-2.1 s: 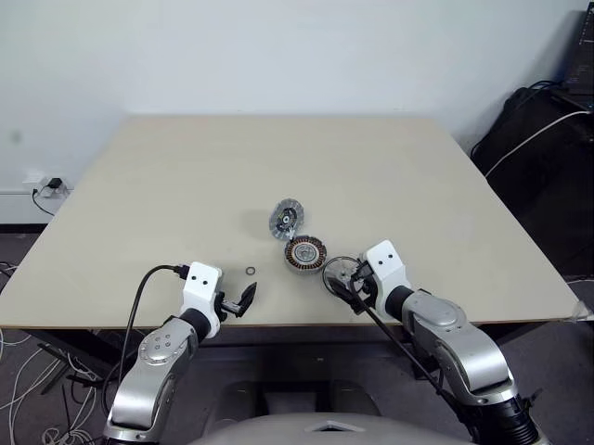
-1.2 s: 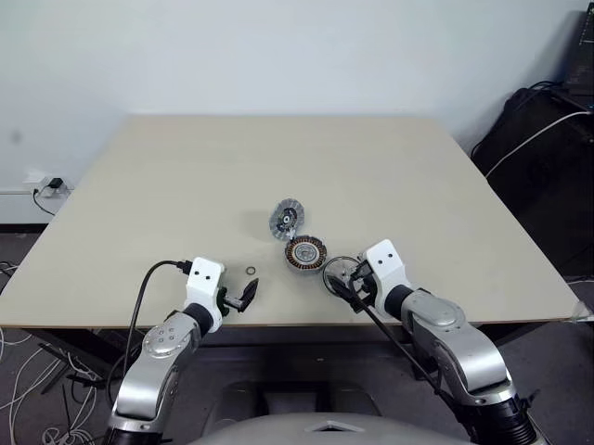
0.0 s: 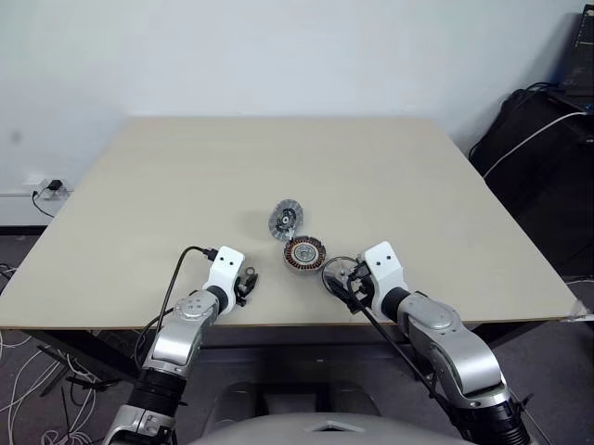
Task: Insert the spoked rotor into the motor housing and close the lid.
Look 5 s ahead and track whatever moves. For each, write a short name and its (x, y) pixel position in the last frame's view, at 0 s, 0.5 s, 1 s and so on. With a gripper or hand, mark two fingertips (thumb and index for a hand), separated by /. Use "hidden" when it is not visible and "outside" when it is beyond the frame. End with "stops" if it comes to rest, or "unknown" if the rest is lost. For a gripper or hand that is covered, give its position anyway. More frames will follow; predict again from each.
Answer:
small metal ring: (251, 271) (256, 265) (295, 235) (311, 240) (306, 251) stops
left gripper: (243, 270)/(257, 273) (254, 265)/(259, 267) (291, 234)/(296, 237) (307, 238)/(312, 241) (306, 237)/(313, 241) (298, 234)/(307, 240) (262, 278)/(273, 279) (259, 290)/(267, 291) (261, 287)/(268, 287) stops
right gripper: (326, 276)/(354, 261) (325, 276)/(353, 260) (326, 275)/(354, 260) (327, 274)/(355, 259) (328, 272)/(356, 258) (325, 268)/(348, 255) (308, 250)/(314, 244) (293, 244)/(297, 240) (303, 247)/(306, 244) stops

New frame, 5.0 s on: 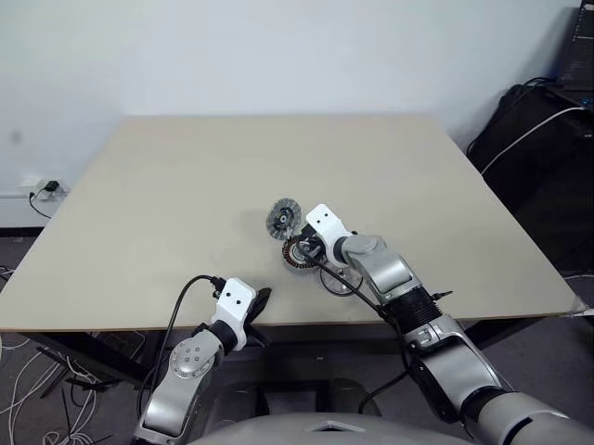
spoked rotor: (343, 275) (343, 275) (343, 275) (343, 275) (343, 275) (343, 275) (343, 275) (343, 274) (344, 274) (339, 250) (323, 236)
left gripper: (265, 288)/(272, 288) (265, 288)/(272, 289) (266, 289)/(273, 289) (266, 289)/(274, 290) (266, 291)/(273, 292) (265, 293)/(272, 294) (269, 294)/(276, 295) (269, 297)/(276, 298) stops
right gripper: (299, 248)/(303, 245) (299, 248)/(303, 245) (300, 249)/(303, 246) (295, 248)/(299, 244) (311, 247)/(315, 243) (368, 252)/(372, 247) (355, 277)/(355, 270) (352, 284)/(349, 274) (355, 289)/(352, 280) (350, 265)/(347, 258) (335, 250)/(332, 243)

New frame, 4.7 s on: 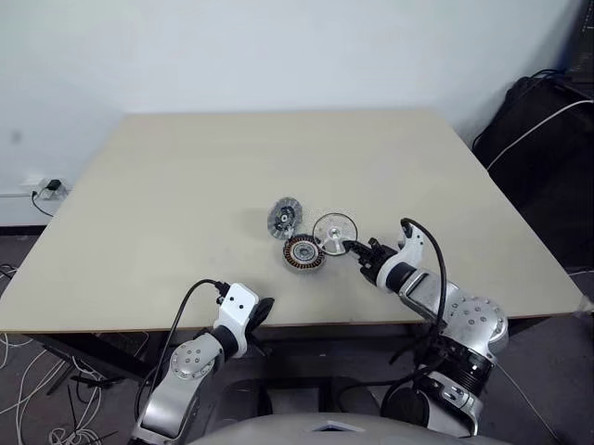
spoked rotor: (334, 234) (316, 237) (300, 241) (303, 247) stops
right gripper: (346, 248)/(343, 242) (328, 251)/(325, 244) (313, 254)/(309, 248) (315, 260)/(311, 252) (311, 259)/(307, 251) (329, 242)/(328, 235) (305, 254)/(305, 248) (284, 262)/(287, 258) (300, 258)/(302, 253) (294, 246)/(296, 240) (295, 244)/(299, 239)

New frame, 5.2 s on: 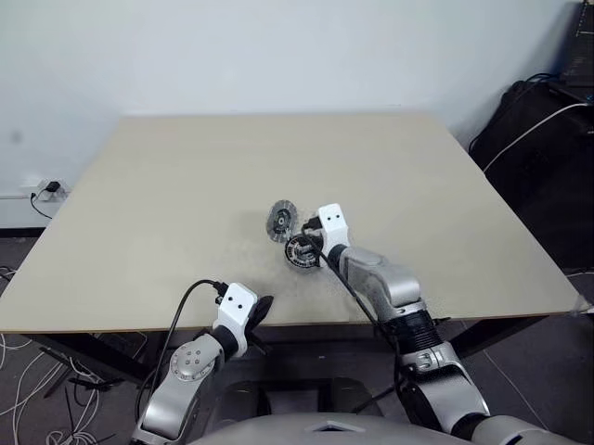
spoked rotor: (304, 250) (304, 250) (304, 250) (307, 250) (311, 250) (313, 253) (314, 268) (303, 273) stops
motor housing with copper coils: (306, 253) (306, 253) (306, 253) (307, 253) (311, 253) (313, 256) (315, 272) (304, 276) stops
round grey motor lid: (283, 221) (283, 221) (283, 221) (285, 220) (295, 216) (301, 219) (316, 230) (318, 234) (324, 238) stops
right gripper: (297, 245)/(301, 240) (301, 255)/(306, 241) (305, 266)/(312, 241) (307, 267)/(313, 240) (309, 270)/(315, 238) (309, 271)/(319, 240) (303, 281)/(324, 255) (288, 280)/(313, 257) (282, 264)/(299, 242) (312, 287)/(320, 259) (317, 291)/(324, 262)

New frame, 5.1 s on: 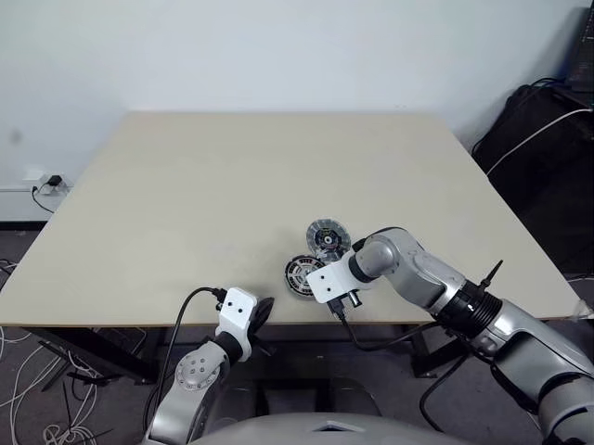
spoked rotor: (305, 274) (307, 264) (304, 262) stops
motor housing with copper coils: (306, 277) (307, 268) (304, 265) stops
round grey motor lid: (329, 239) (342, 244) (342, 246) (342, 255) (342, 255) (342, 255) (339, 253) (323, 247) (305, 248) (305, 250) (306, 252)
right gripper: (316, 291)/(324, 261) (314, 286)/(316, 252) (306, 283)/(311, 249) (298, 274)/(306, 246) (304, 222)/(331, 198) (382, 258)/(405, 231) (351, 272)/(363, 252) (324, 253)/(329, 247) (298, 264)/(303, 258) (299, 249)/(304, 244) (299, 238)/(304, 234)

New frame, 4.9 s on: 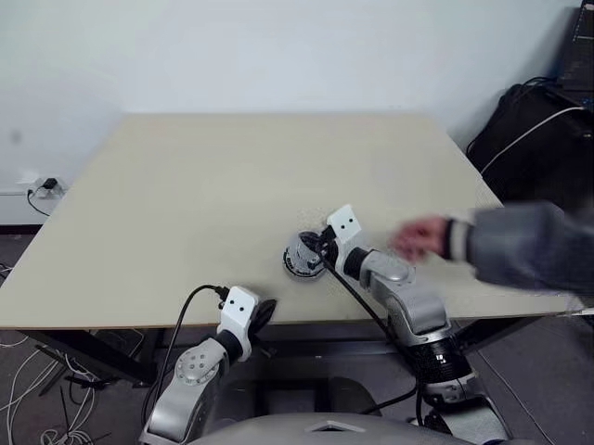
round grey motor lid: (305, 252) (306, 253) (321, 240) (326, 243) (327, 244) (327, 244) (320, 245) (306, 254) (303, 258) stops
right gripper: (300, 237)/(305, 233) (294, 243)/(299, 238) (285, 257)/(289, 252) (283, 257)/(287, 252) (304, 253)/(308, 247) (340, 248)/(346, 240) (330, 246)/(337, 240) (308, 251)/(314, 246) (296, 258)/(309, 243) (289, 261)/(313, 235) (287, 266)/(313, 242)
human hand: (405, 259)/(389, 246) (317, 241)/(303, 237) (317, 234)/(307, 235) (341, 239)/(323, 228) outside outside outside outside outside outside outside

